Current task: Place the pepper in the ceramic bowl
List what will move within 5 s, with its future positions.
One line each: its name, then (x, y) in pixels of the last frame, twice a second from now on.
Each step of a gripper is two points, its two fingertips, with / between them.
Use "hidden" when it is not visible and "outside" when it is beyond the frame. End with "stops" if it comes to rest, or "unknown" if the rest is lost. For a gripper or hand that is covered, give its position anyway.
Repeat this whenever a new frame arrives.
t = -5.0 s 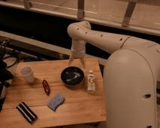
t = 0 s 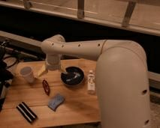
robot's right gripper: (40, 77)/(63, 74) (40, 80)/(62, 75) (39, 83)/(61, 77) (36, 83)/(58, 76) (30, 84)/(52, 75) (31, 87)/(52, 78) (32, 89)/(52, 80) (32, 90)/(52, 81) (32, 90)/(51, 81) stops

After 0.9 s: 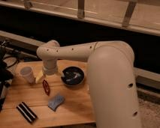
robot's right gripper: (39, 83)/(61, 77) (37, 83)/(59, 76) (31, 83)/(52, 75) (31, 86)/(52, 77) (32, 89)/(52, 80) (32, 90)/(52, 81) (32, 90)/(52, 81) (32, 90)/(51, 81) (31, 91)/(51, 81) (31, 91)/(51, 81) (32, 93)/(51, 83)

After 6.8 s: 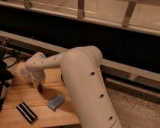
dark red pepper: (40, 87) (40, 84) (43, 82) (47, 81) (50, 79) (53, 77) (56, 75) (59, 73) (62, 71) (63, 71) (63, 72)
robot's right gripper: (38, 86)/(39, 85) (38, 84)/(39, 83) (41, 75)/(42, 74) (45, 73)/(46, 73) (50, 75)/(51, 74) (52, 76)/(53, 75) (58, 69)/(59, 69) (63, 63)/(64, 63) (63, 66)/(64, 66) (62, 68)/(63, 68) (62, 70)/(63, 69)

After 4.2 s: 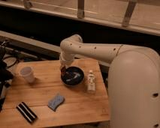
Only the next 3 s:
dark red pepper: (64, 70) (63, 72) (63, 73) (69, 72) (70, 72) (68, 73) (68, 74)
robot's right gripper: (63, 67)/(64, 67) (62, 69)/(63, 69) (62, 70)/(63, 70) (66, 69)/(67, 69) (72, 69)/(73, 69) (67, 70)/(68, 70) (65, 71)/(67, 71)

